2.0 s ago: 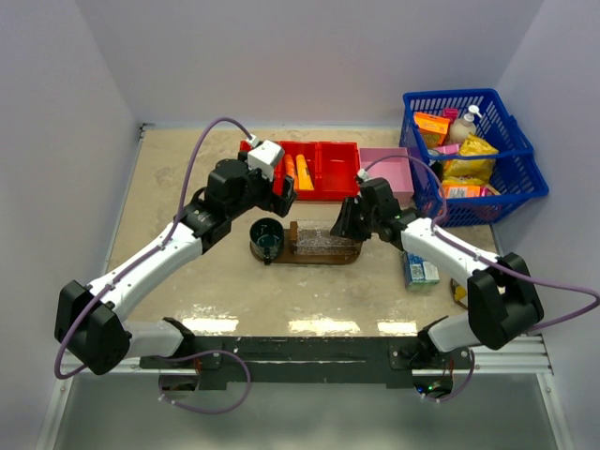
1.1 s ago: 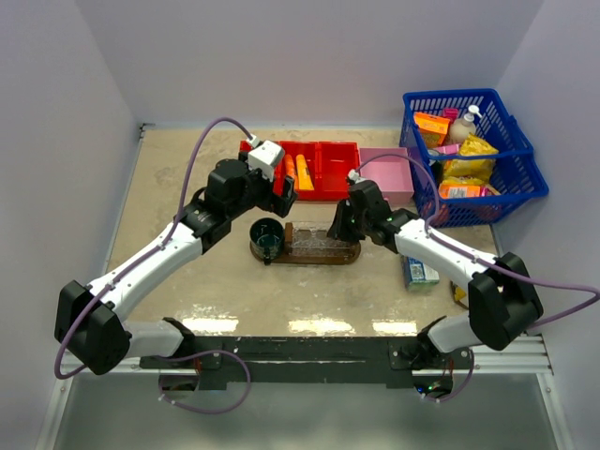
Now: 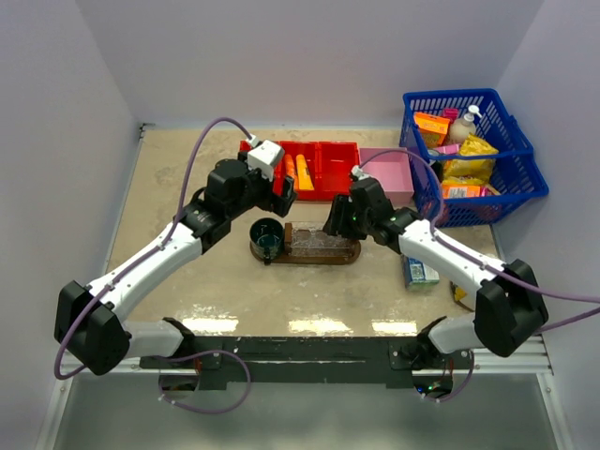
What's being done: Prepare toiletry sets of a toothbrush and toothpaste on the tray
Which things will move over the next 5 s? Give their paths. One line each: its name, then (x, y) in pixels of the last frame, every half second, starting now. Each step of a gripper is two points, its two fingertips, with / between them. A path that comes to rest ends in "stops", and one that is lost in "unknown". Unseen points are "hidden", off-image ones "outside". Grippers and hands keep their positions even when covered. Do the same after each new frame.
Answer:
orange toothpaste tube: (291, 172) (291, 172) (291, 172) (291, 172) hidden hidden hidden hidden hidden hidden (283, 147)
robot's left gripper: (268, 176)/(297, 193) (259, 171)/(289, 188) (247, 165)/(278, 179) (233, 163)/(264, 172) (223, 157)/(256, 166) (226, 158)/(259, 167) stops
robot's right gripper: (324, 229)/(340, 231) (327, 215)/(347, 216) (329, 187)/(352, 187) (296, 185)/(316, 180) (280, 180)/(294, 176) (286, 183)/(297, 179) (285, 180)/(295, 177) (286, 183)/(293, 181) (291, 182)/(294, 180) (296, 180)/(296, 180) (294, 161)/(294, 161)

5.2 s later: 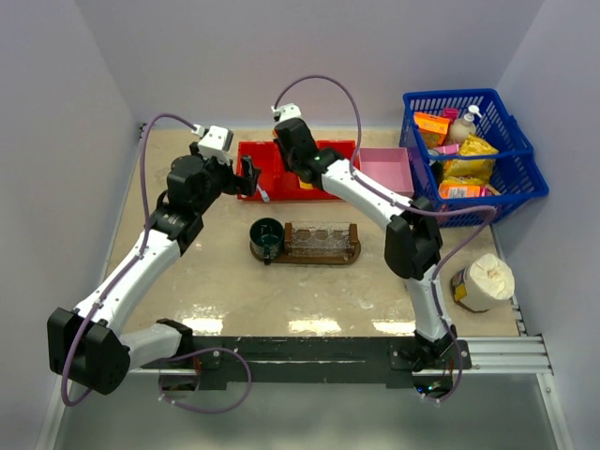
orange toothpaste tube: (283, 147) (291, 166) (305, 199) (309, 229) (311, 239) (313, 241) (310, 233) (306, 224) (305, 224) (309, 216) (311, 211)
robot's left gripper: (227, 160)/(259, 169) (250, 164)/(275, 185) (294, 197)/(303, 231) (306, 219)/(306, 253) (309, 237)/(308, 257) (310, 246)/(309, 254) (311, 236)/(310, 244) (308, 231)/(306, 239) (308, 232)/(306, 239) (306, 215)/(305, 242) (232, 161)/(263, 180)
robot's right gripper: (292, 156)/(292, 156) (303, 172)/(303, 172) (323, 204)/(323, 204) (323, 230)/(323, 230) (321, 236)/(321, 236) (320, 235)/(322, 233) (326, 217)/(343, 202) (323, 220)/(331, 211) (320, 224)/(322, 221) (322, 220)/(322, 220) (333, 206)/(333, 206)

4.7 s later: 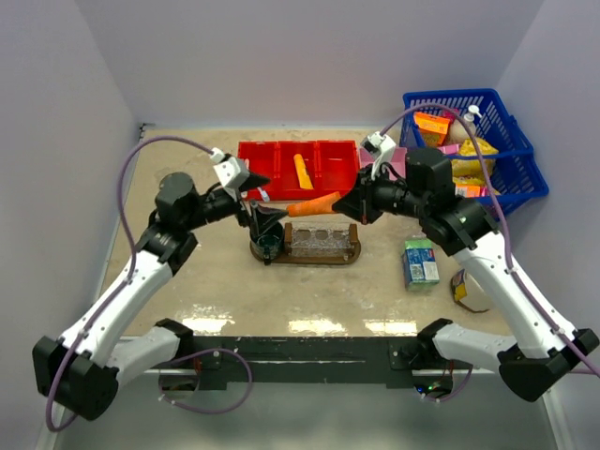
orange toothpaste tube: (315, 205) (307, 216) (310, 212) (311, 215) (309, 219) (305, 224) stops
robot's left gripper: (272, 181)/(288, 211) (221, 165)/(255, 178) (214, 165)/(250, 177) stops
robot's right gripper: (334, 206)/(334, 206) (319, 212)/(319, 212) (317, 206)/(317, 206) (317, 210)/(317, 210) (312, 212)/(312, 212) (309, 216)/(309, 216) (308, 217)/(308, 217) (307, 218)/(307, 218) (307, 219)/(307, 219) (301, 222)/(312, 216) (291, 217)/(311, 208)

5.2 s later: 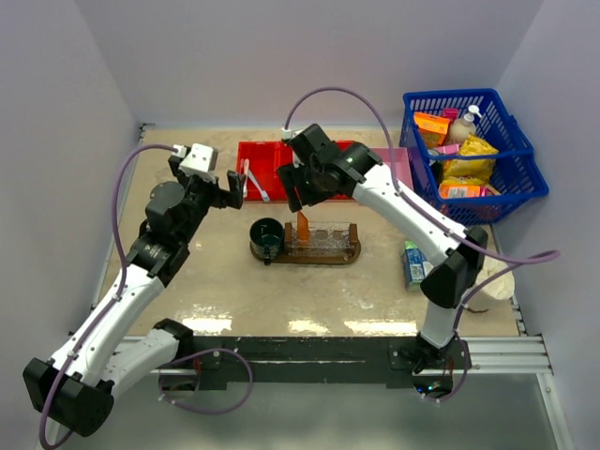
yellow toothpaste tube: hidden hidden hidden (304, 173) (304, 173) hidden hidden hidden hidden (296, 146) (302, 131)
robot's left gripper: (208, 164)/(244, 174) (200, 161)/(238, 169) (202, 161)/(240, 170) (204, 162)/(241, 171) (205, 162)/(242, 171) (205, 162)/(242, 171) (205, 162)/(242, 171) (205, 162)/(242, 171) (205, 162)/(242, 171) (209, 163)/(245, 173) (243, 168)/(270, 193)
robot's right gripper: (291, 207)/(314, 197) (283, 180)/(301, 173) (298, 169)/(310, 164) (298, 183)/(309, 178) (298, 180)/(307, 176) (299, 182)/(309, 177) (301, 181)/(307, 177) (304, 178)/(304, 178) (299, 171)/(300, 171) (306, 155)/(306, 155) (316, 145)/(316, 144)

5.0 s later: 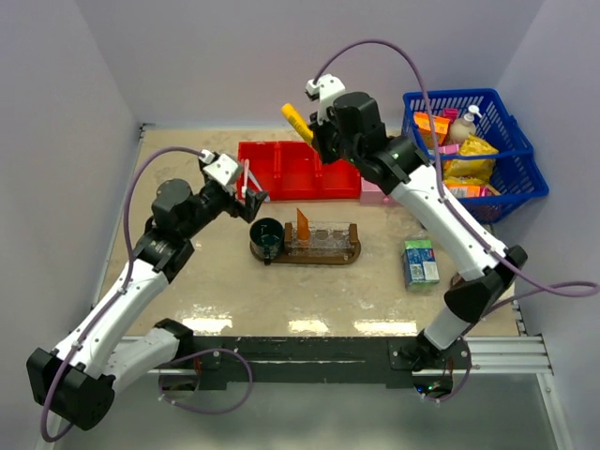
yellow toothpaste tube: (301, 127) (317, 185) (321, 234) (311, 253) (314, 260) (317, 258) (306, 228) (306, 226) (306, 227) (312, 221) (324, 212)
robot's left gripper: (239, 167)/(268, 190) (282, 196)/(292, 237) (305, 219)/(306, 260) (311, 241)/(308, 272) (312, 260)/(310, 269) (313, 260)/(312, 270) (303, 231)/(303, 240) (303, 231)/(302, 239) (303, 232)/(301, 241) (303, 224)/(301, 244) (260, 180)/(283, 209)
robot's right gripper: (315, 142)/(315, 142) (334, 195)/(334, 195) (333, 238)/(333, 238) (323, 254)/(323, 254) (323, 258)/(323, 258) (314, 253)/(332, 232) (320, 225)/(335, 207) (322, 226)/(329, 214) (319, 229)/(321, 225) (322, 225)/(322, 225) (342, 214)/(342, 214)

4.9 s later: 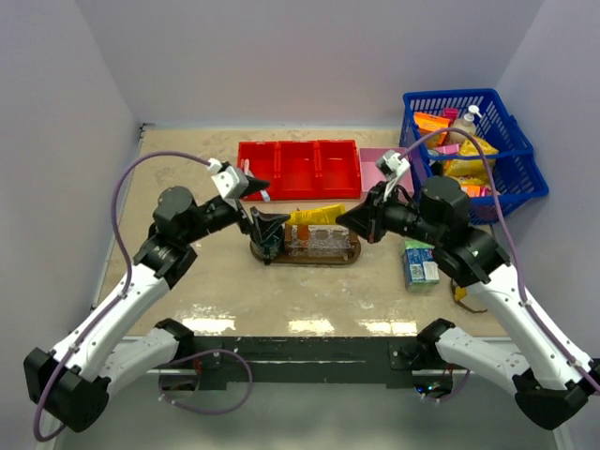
yellow toothpaste tube: (317, 216) (350, 201) (341, 214) (332, 218) (328, 220) (326, 222) (323, 224) (322, 226) stops
robot's left gripper: (270, 184)/(290, 214) (225, 168)/(259, 185) (220, 170)/(255, 184) stops
robot's right gripper: (338, 217)/(338, 217) (363, 203)/(363, 203) (349, 208)/(349, 208) (338, 216)/(338, 216) (334, 214)/(334, 214) (331, 215)/(331, 215) (328, 216)/(328, 216) (326, 219)/(326, 219) (325, 222)/(325, 222) (324, 223)/(324, 223) (314, 226)/(330, 217)

